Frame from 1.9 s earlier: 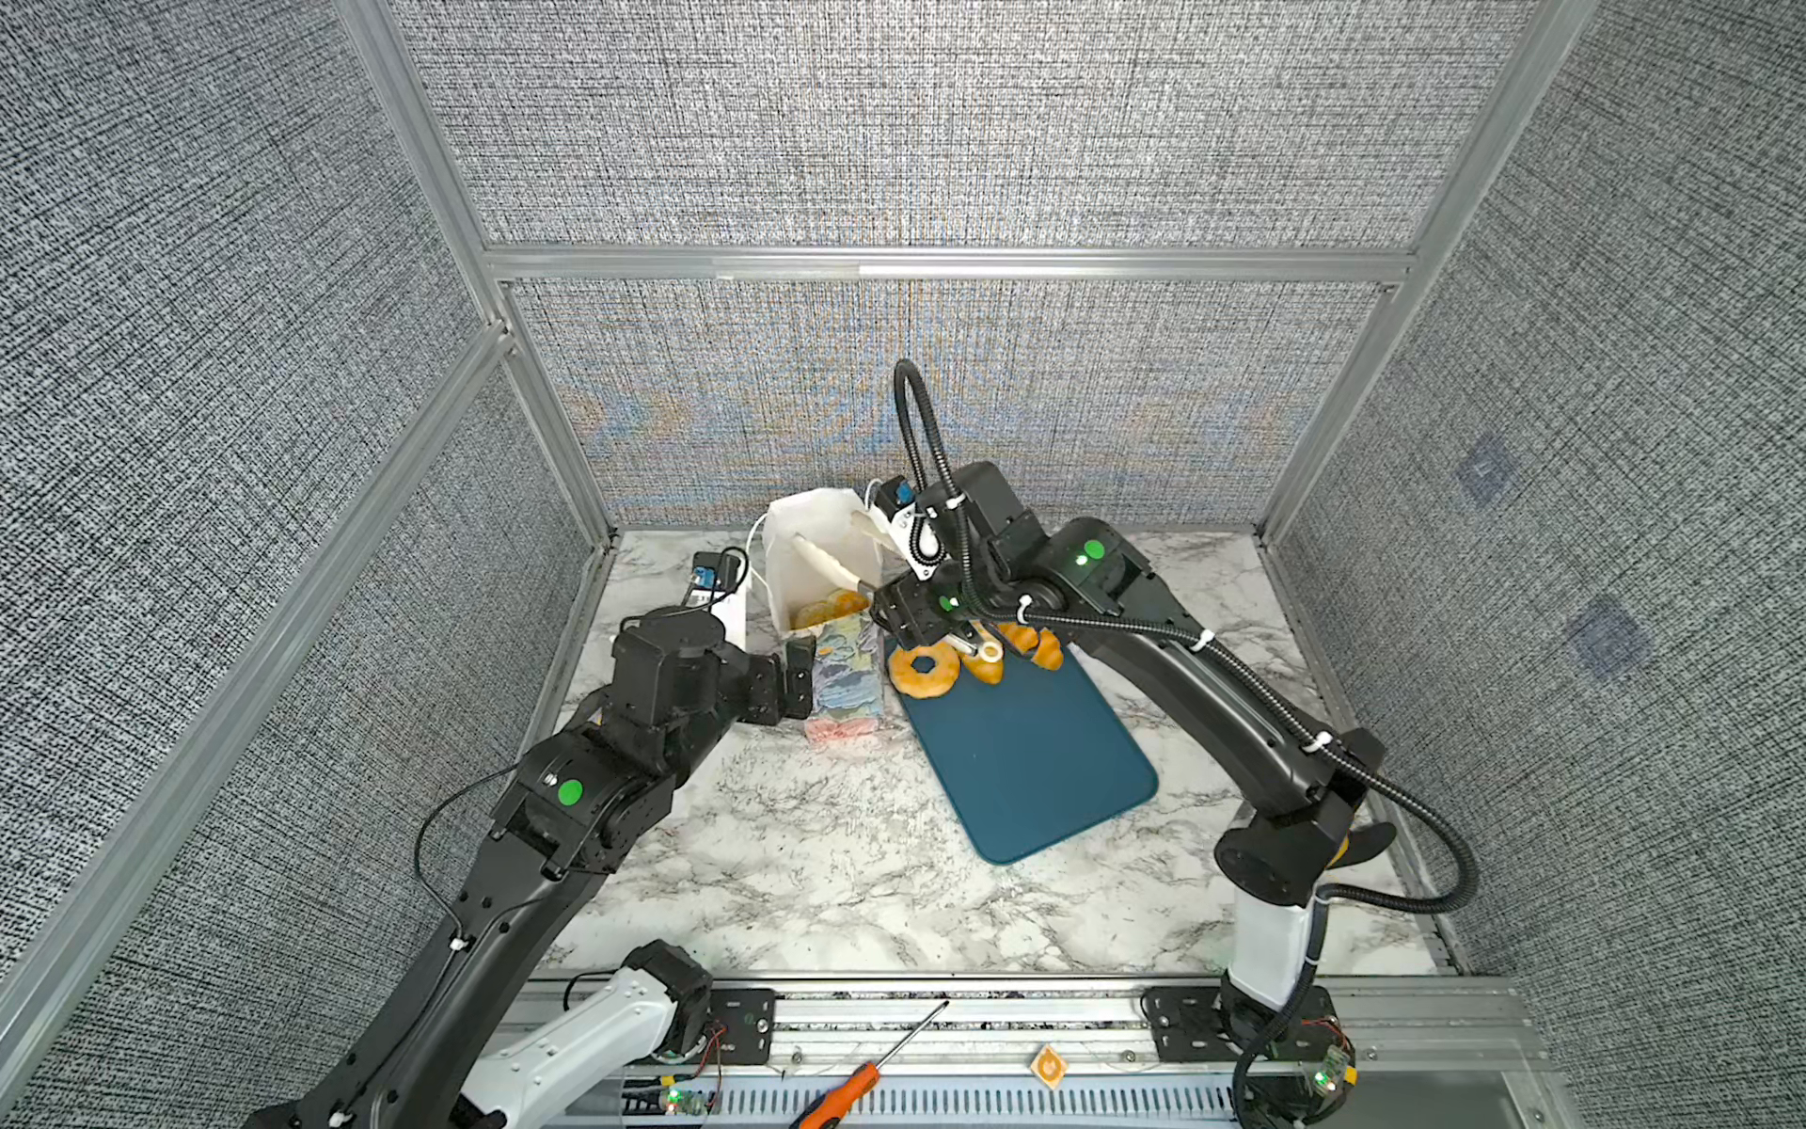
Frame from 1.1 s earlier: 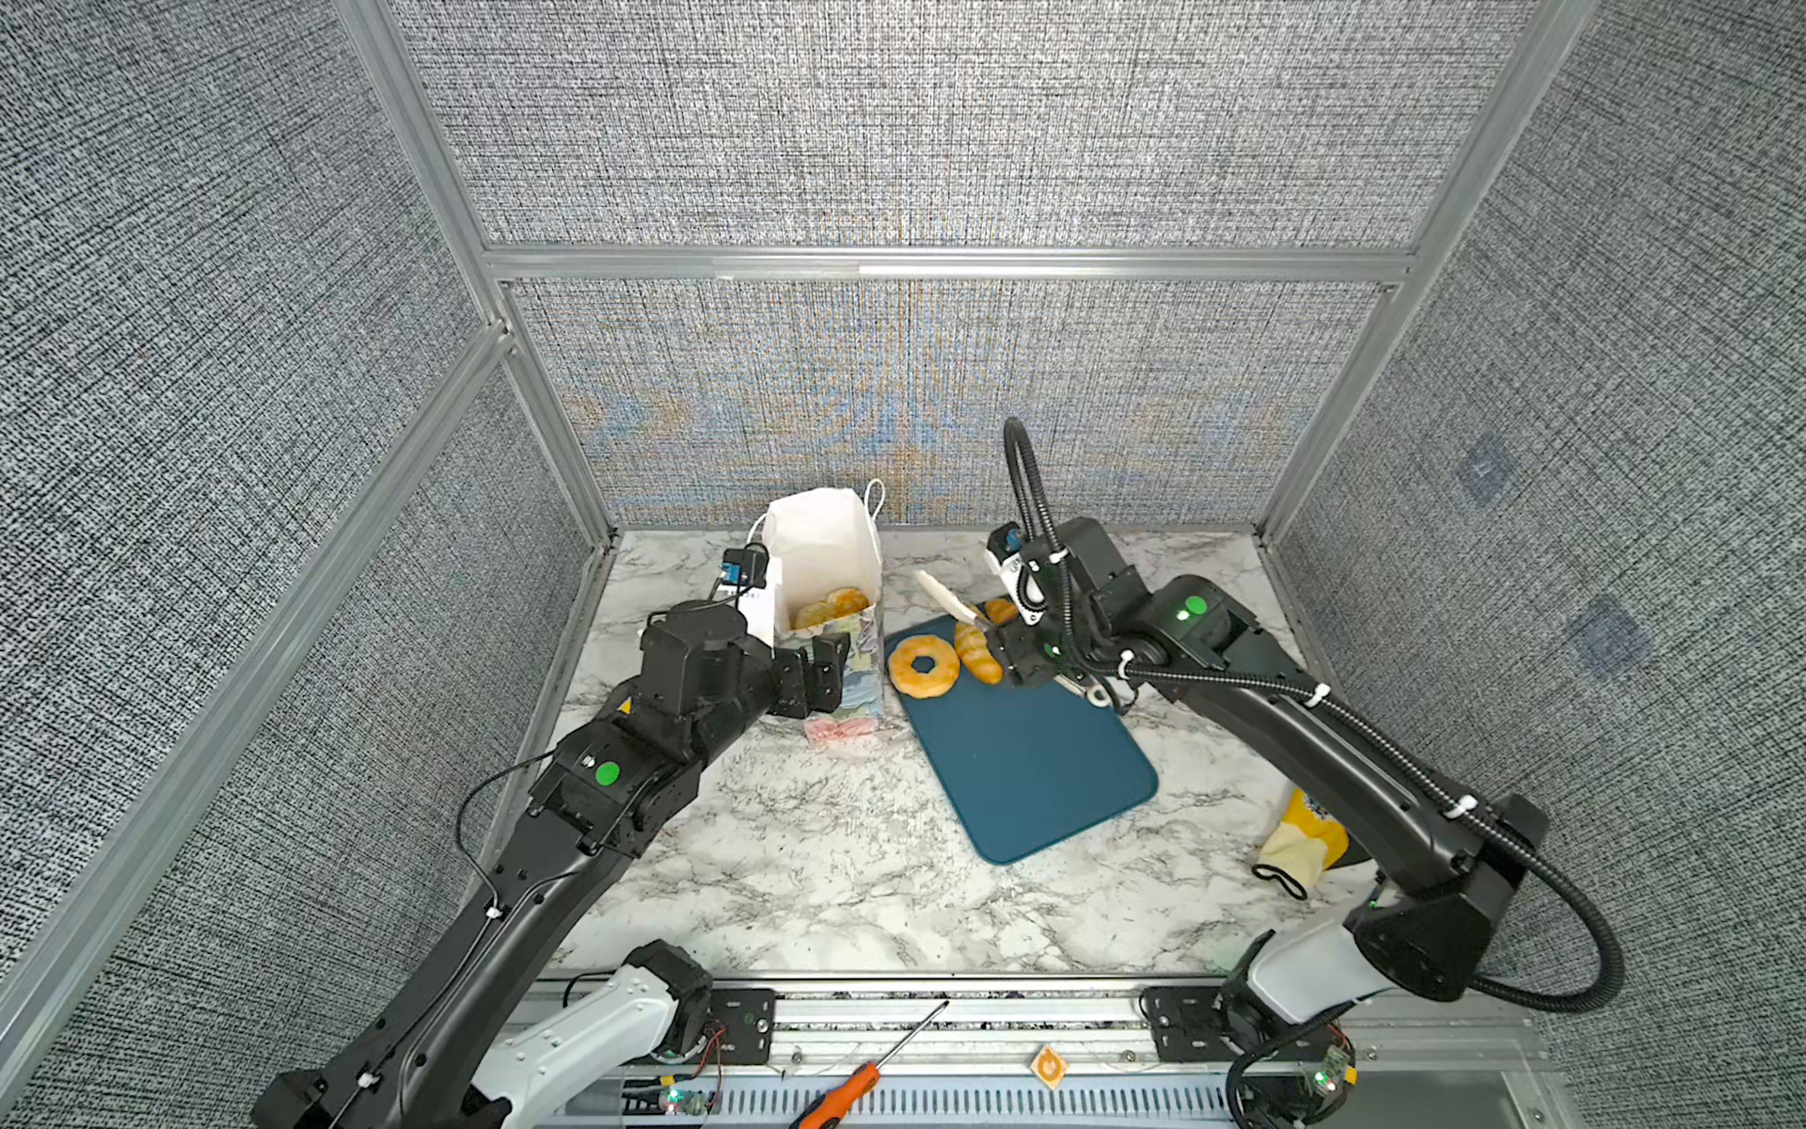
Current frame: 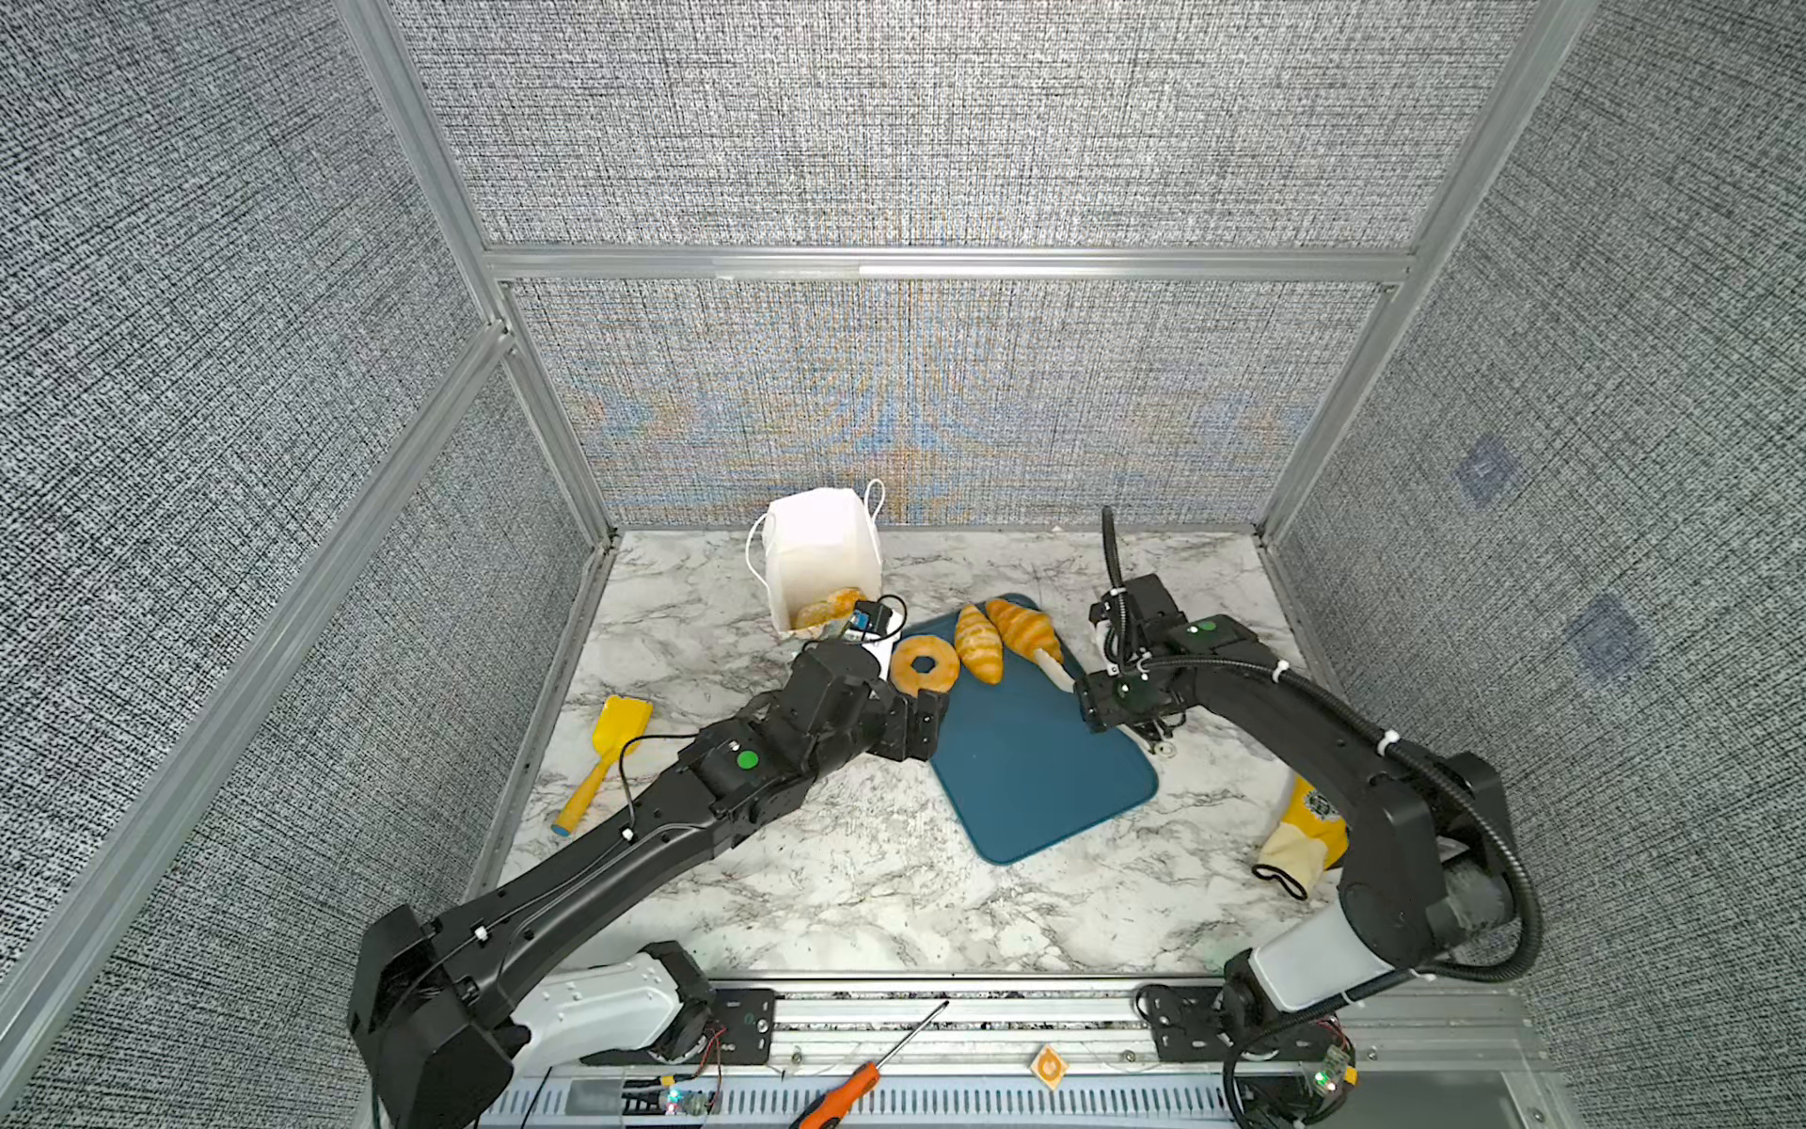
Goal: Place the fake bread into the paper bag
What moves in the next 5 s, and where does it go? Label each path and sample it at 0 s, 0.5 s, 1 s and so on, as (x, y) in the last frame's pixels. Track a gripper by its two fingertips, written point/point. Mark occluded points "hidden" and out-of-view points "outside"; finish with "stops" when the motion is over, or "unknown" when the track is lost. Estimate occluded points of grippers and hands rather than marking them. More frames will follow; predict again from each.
striped golden croissant: (1027, 632) (1029, 633) (1031, 634) (1037, 650) (1041, 667) (1041, 671) (1043, 665) (1046, 657) (1047, 652) (1049, 637) (1044, 597)
robot's left gripper: (877, 684)/(947, 701) (885, 692)/(955, 707) (884, 691)/(954, 707) (881, 692)/(951, 708) (883, 688)/(953, 704) (880, 686)/(950, 703) (879, 686)/(950, 702) (873, 689)/(945, 705) (867, 690)/(939, 705) (855, 676)/(931, 692) (847, 646)/(929, 667)
robot's right gripper: (1085, 714)/(1135, 702) (1071, 707)/(1117, 697) (1063, 700)/(1097, 692) (1077, 727)/(1105, 719) (1084, 750)/(1122, 740) (1076, 741)/(1121, 728) (1070, 736)/(1115, 720) (1068, 725)/(1103, 713) (1074, 725)/(1095, 717) (1075, 716)/(1097, 709) (1076, 679)/(1098, 673)

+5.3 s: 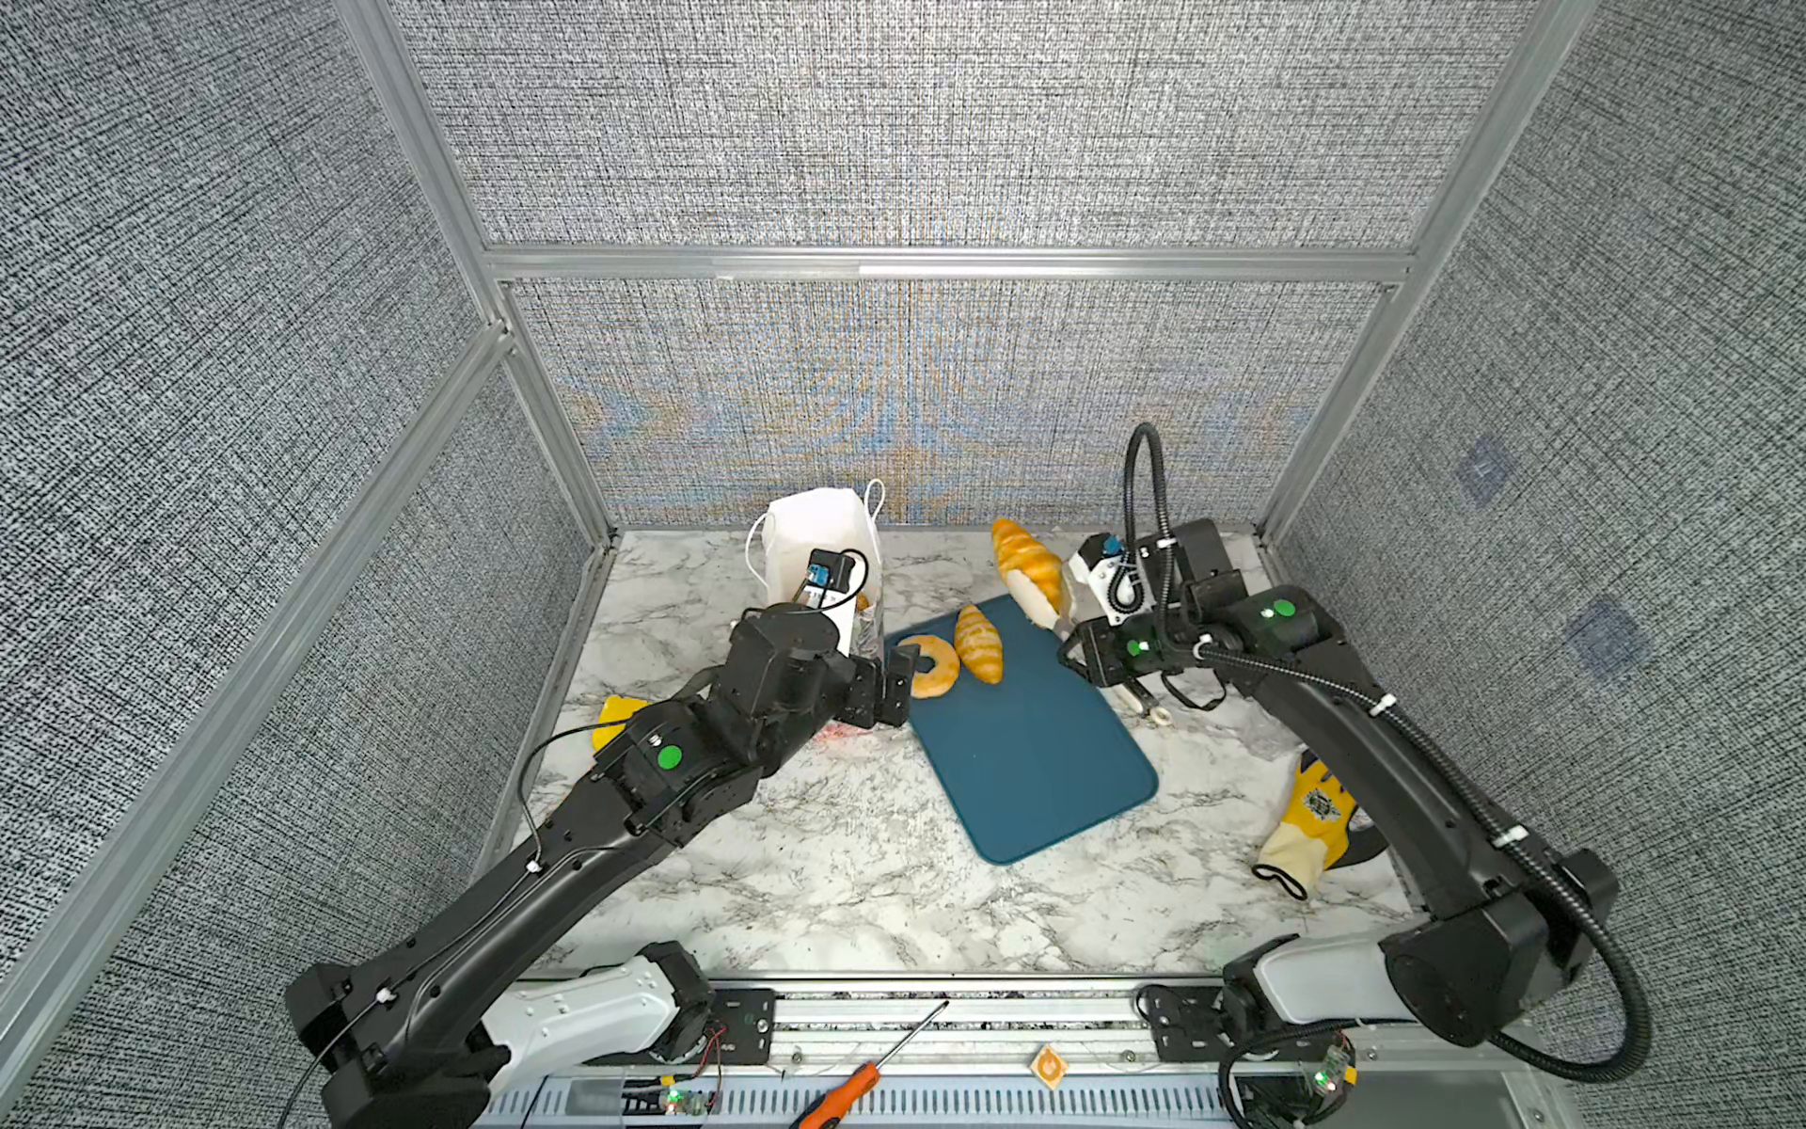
striped golden croissant: (1030, 564) (955, 521) (853, 508) (826, 513) (820, 550) (814, 586) (810, 612) (810, 612) hidden (810, 612) (810, 612)
robot's left gripper: (830, 628)/(916, 650) (776, 610)/(867, 628) (717, 600)/(815, 612) (695, 621)/(793, 628) (696, 625)/(793, 633) (702, 625)/(798, 633) (719, 629)/(812, 638) (758, 632)/(842, 641) (826, 634)/(904, 649) (855, 650)/(932, 666) (847, 650)/(925, 665)
robot's right gripper: (1059, 656)/(1080, 649) (1000, 628)/(1022, 618) (919, 627)/(939, 611) (874, 616)/(896, 604) (866, 622)/(897, 607) (869, 619)/(913, 598) (896, 604)/(942, 578) (974, 648)/(1025, 617) (1047, 693)/(1101, 674) (1029, 724)/(1077, 707) (1013, 714)/(1053, 699)

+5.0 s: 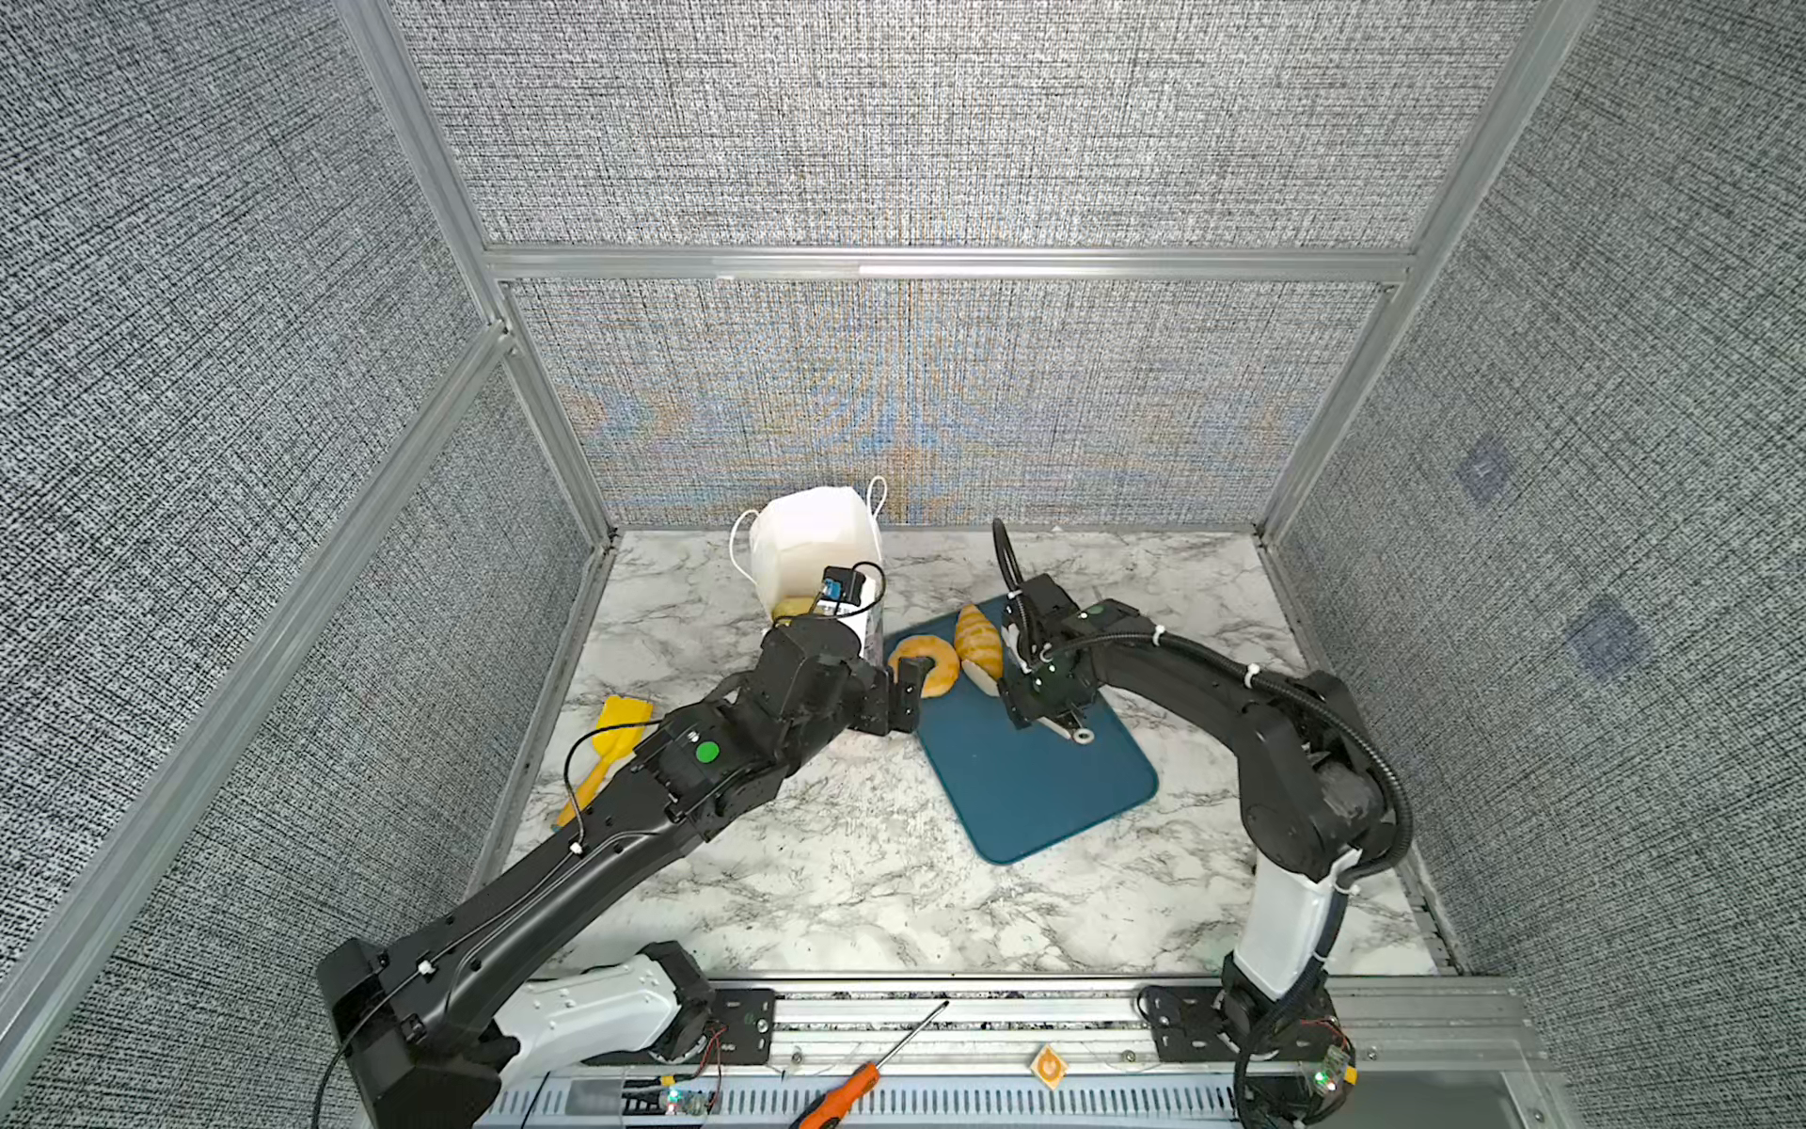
pale golden croissant: (979, 644) (996, 658) (1006, 680) (1012, 686) (1015, 681) (1018, 676) (1022, 657) (1018, 608) (979, 551) (909, 526) (838, 502)
robot's left gripper: (848, 650)/(925, 665) (847, 651)/(924, 666) (849, 653)/(926, 668) (845, 652)/(923, 667) (839, 650)/(918, 665) (830, 648)/(911, 662) (819, 642)/(902, 657) (796, 633)/(885, 647) (761, 619)/(855, 635) (737, 605)/(833, 618) (719, 617)/(814, 626)
robot's right gripper: (1013, 715)/(1055, 699) (1033, 732)/(1063, 719) (1057, 767)/(1102, 743) (1040, 750)/(1088, 728) (1036, 740)/(1079, 720) (1043, 733)/(1080, 715) (1048, 722)/(1085, 705) (1043, 673)/(1082, 657) (1017, 628)/(1055, 611) (978, 585)/(1015, 566) (884, 594)/(916, 571)

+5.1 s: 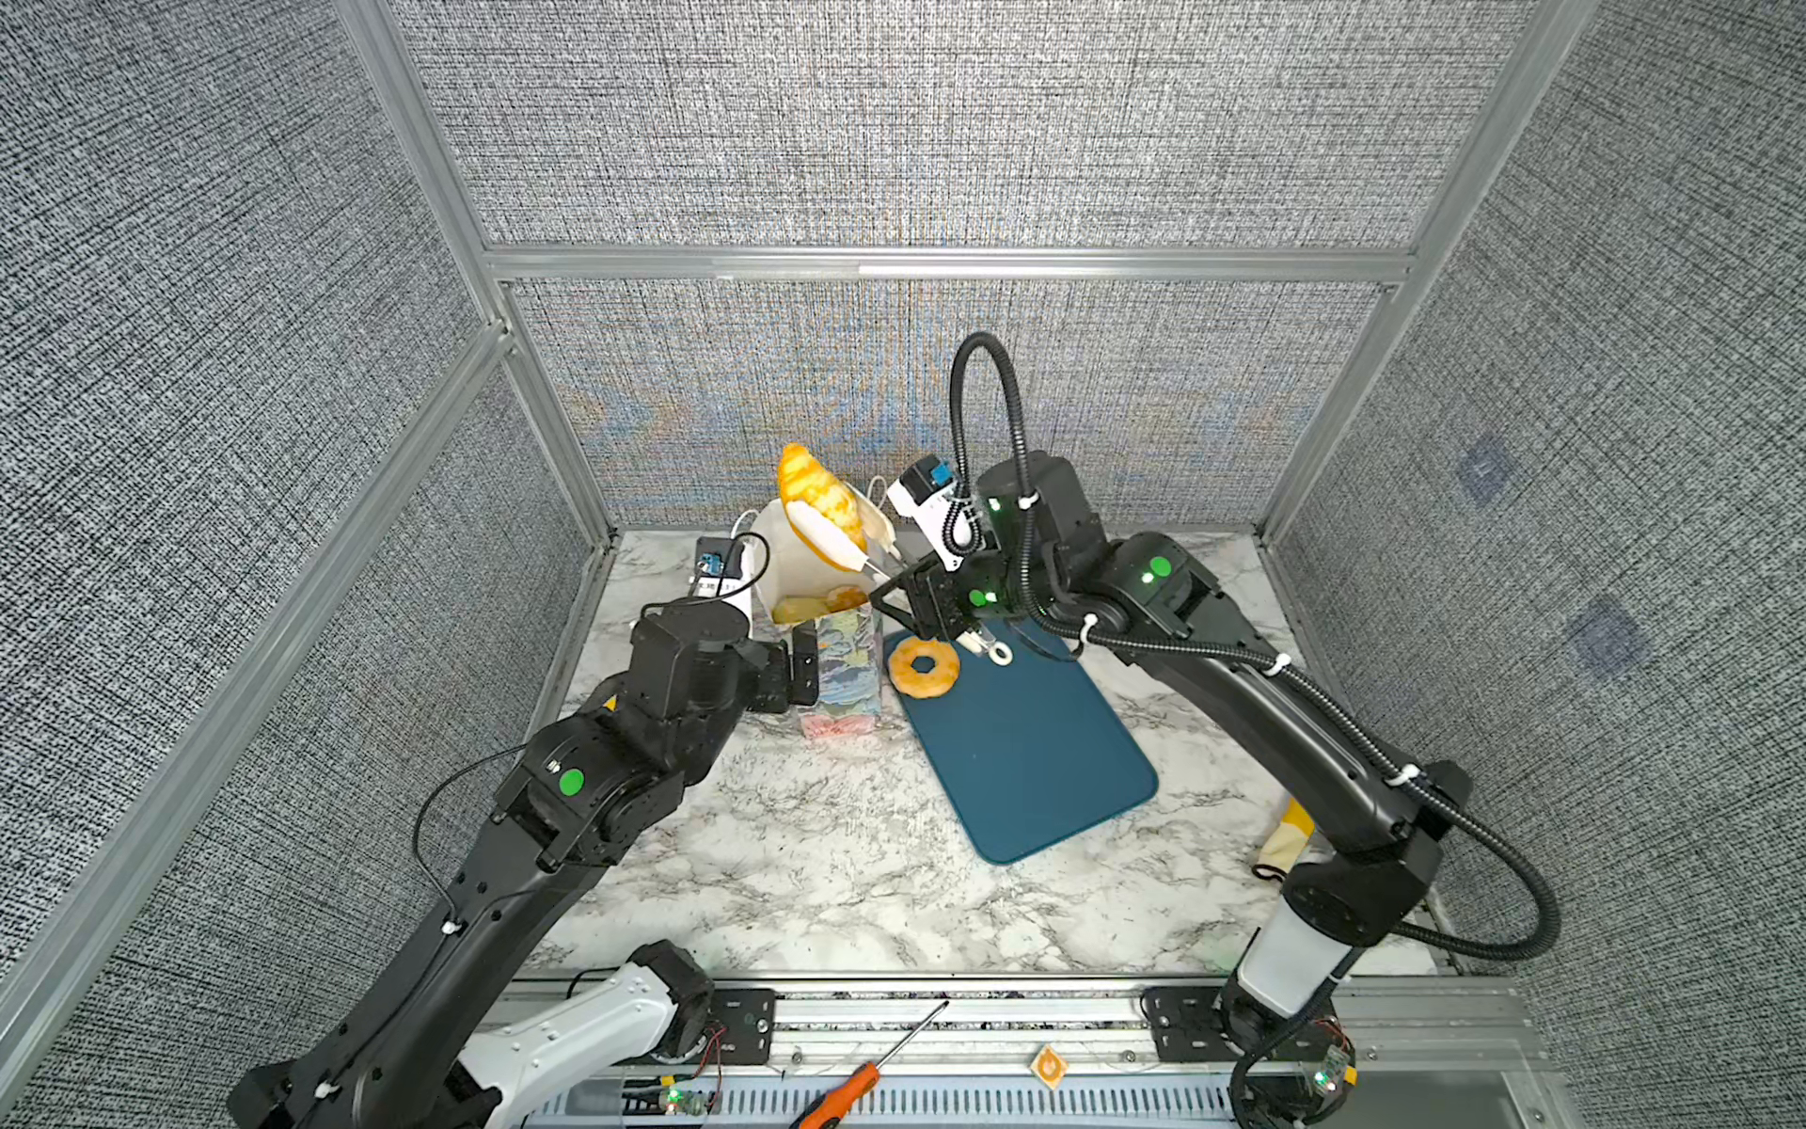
pale golden croissant: (824, 497) (829, 514) (829, 537) (811, 584) (820, 603) stops
robot's left gripper: (716, 619)/(812, 627) (712, 628)/(807, 635) (717, 634)/(810, 642) (719, 640)/(811, 648) (720, 639)/(812, 646) (725, 643)/(815, 649) (743, 649)/(829, 654) (771, 672)/(851, 675) (796, 696)/(873, 700) (801, 706)/(877, 710) (799, 711)/(875, 713)
robot's right gripper: (874, 596)/(907, 574) (857, 608)/(890, 589) (867, 607)/(901, 590) (864, 613)/(907, 592) (867, 605)/(915, 582) (893, 593)/(942, 564) (970, 607)/(1022, 582) (1010, 646)/(1062, 628) (991, 672)/(1038, 657) (972, 686)/(1014, 671) (976, 703)/(1014, 687)

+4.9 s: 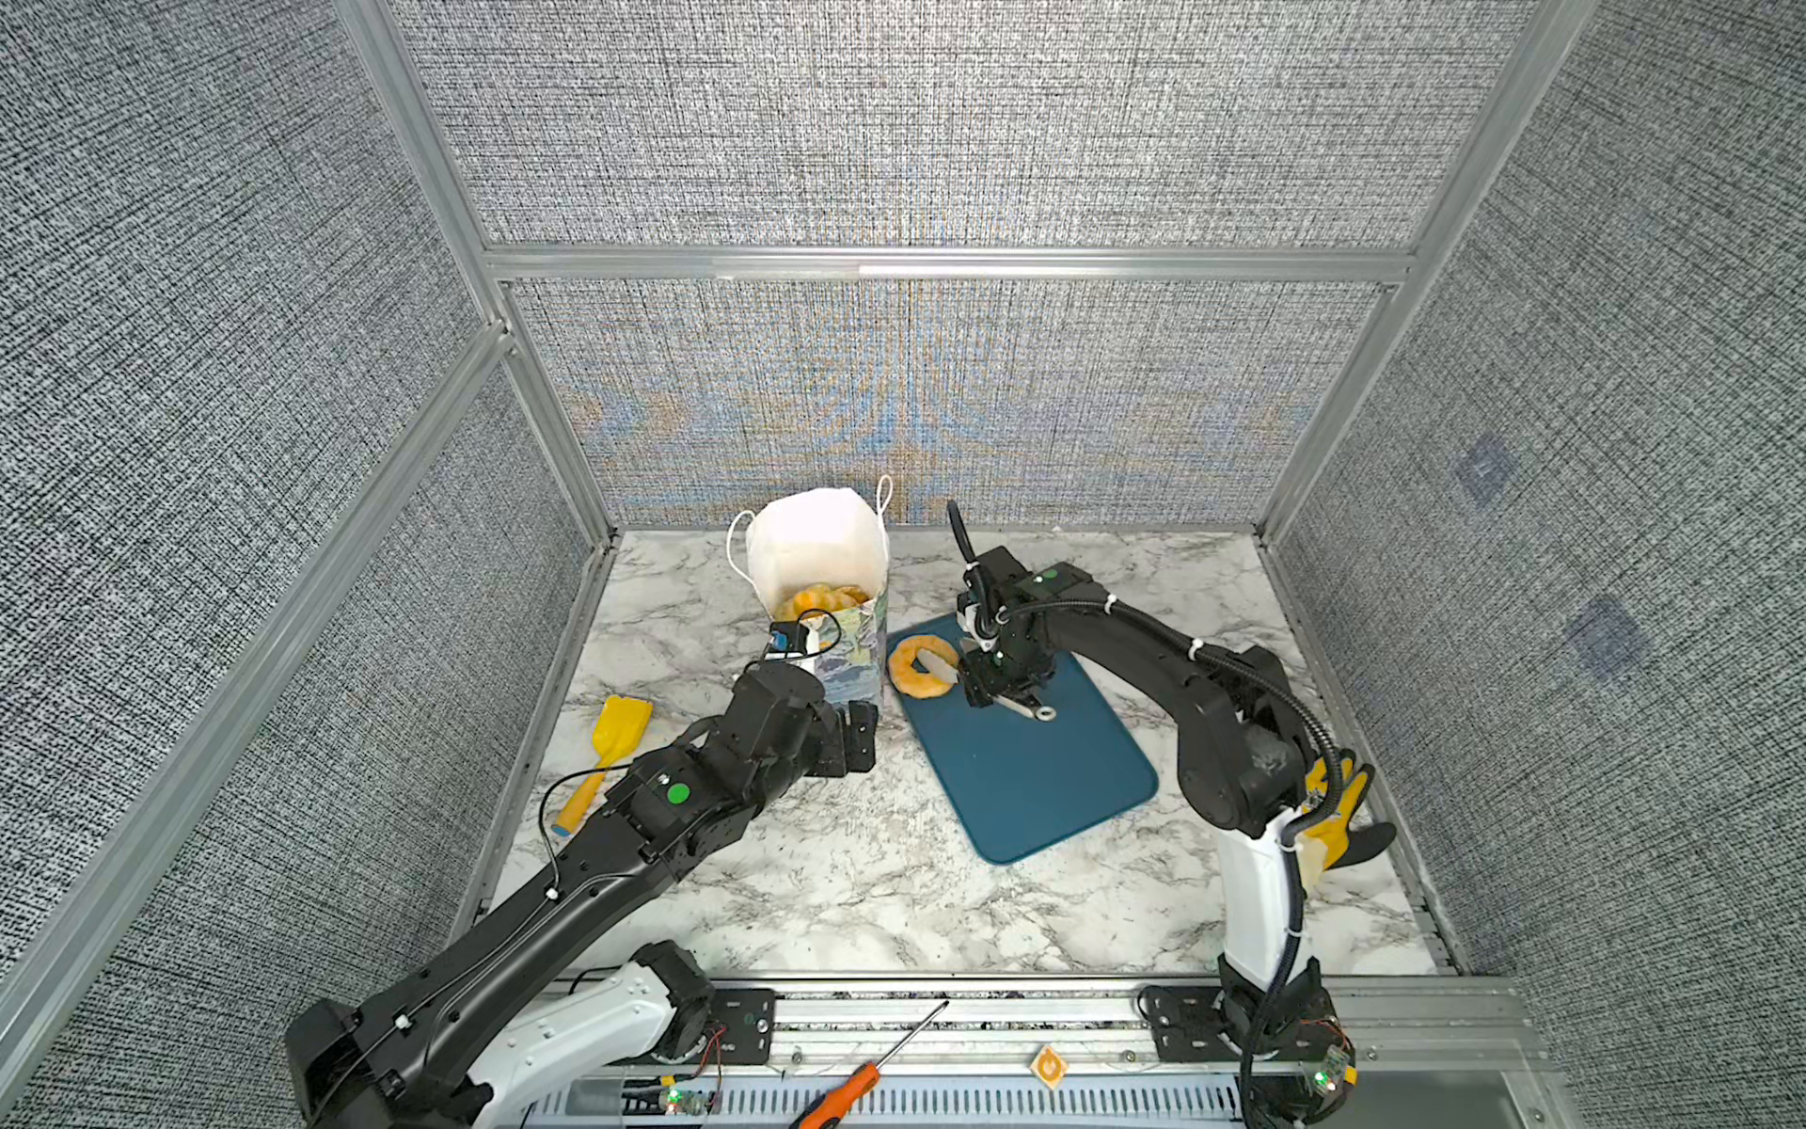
ring-shaped bread: (923, 666) (937, 672) (962, 694) (967, 699) (971, 703) (971, 703) (971, 703) (971, 699) (973, 695) (976, 688) (974, 674)
robot's right gripper: (974, 700)/(1013, 684) (992, 718)/(1026, 701) (1022, 743)/(1055, 724) (1037, 746)/(1071, 725) (1031, 737)/(1065, 715) (1031, 737)/(1064, 714) (1033, 737)/(1065, 713) (1033, 737)/(1063, 713) (1035, 731)/(1058, 713) stops

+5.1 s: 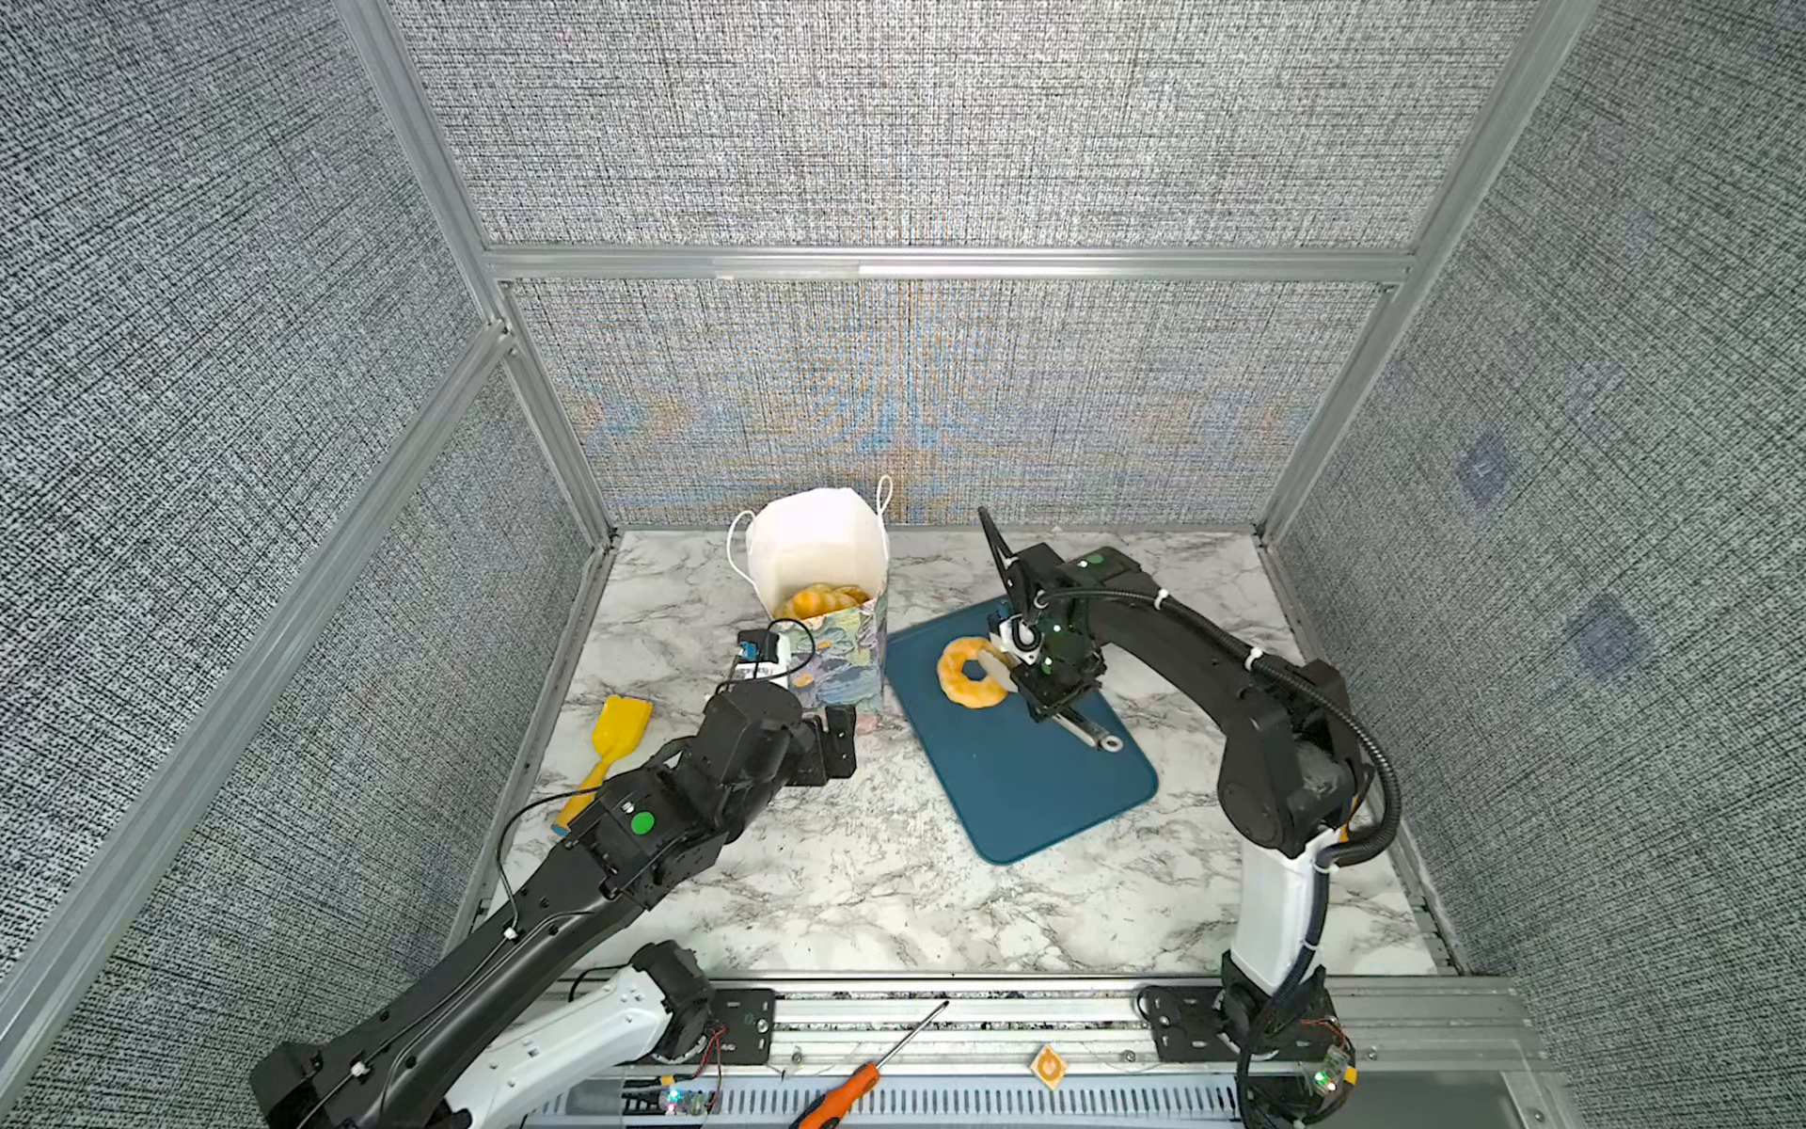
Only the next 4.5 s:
ring-shaped bread: (974, 672) (971, 646) (971, 612) (959, 565) (923, 536) (862, 519) (837, 523) (830, 545) (821, 601) (821, 601)
robot's left gripper: (774, 714)/(854, 712) (765, 703)/(848, 702) (766, 684)/(851, 687) (761, 665)/(849, 672) (739, 646)/(831, 650) (714, 641)/(807, 642) (696, 642)/(791, 640) (697, 662)/(789, 660) stops
robot's right gripper: (1036, 717)/(1051, 707) (1034, 698)/(1050, 689) (1033, 674)/(1049, 666) (1024, 640)/(1041, 632) (995, 619)/(1012, 611) (931, 604)/(947, 593) (902, 606)/(918, 596) (899, 608)/(920, 595) (903, 607)/(938, 584) (950, 604)/(991, 575)

